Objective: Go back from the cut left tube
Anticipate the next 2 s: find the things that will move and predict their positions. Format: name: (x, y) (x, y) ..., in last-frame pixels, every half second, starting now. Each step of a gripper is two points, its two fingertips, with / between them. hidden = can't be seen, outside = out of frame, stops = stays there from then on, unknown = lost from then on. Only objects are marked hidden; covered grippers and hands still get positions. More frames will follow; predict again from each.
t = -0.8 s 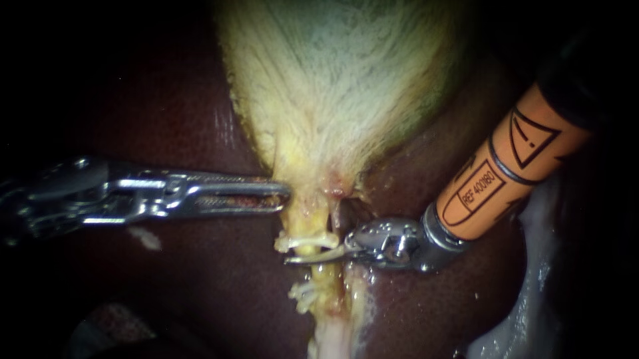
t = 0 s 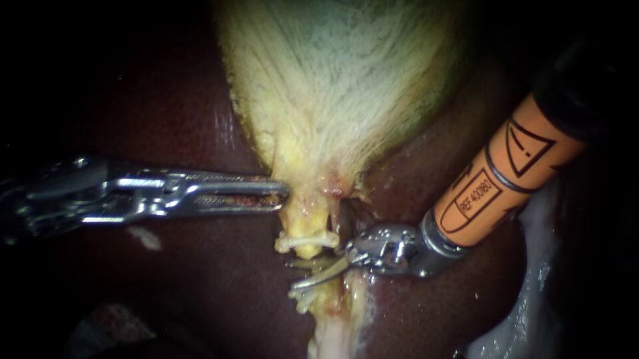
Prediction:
right gripper (scissors): (286, 264)/(291, 290) (301, 272)/(310, 311) (346, 266)/(364, 308) (384, 230)/(406, 278) (405, 196)/(424, 250)

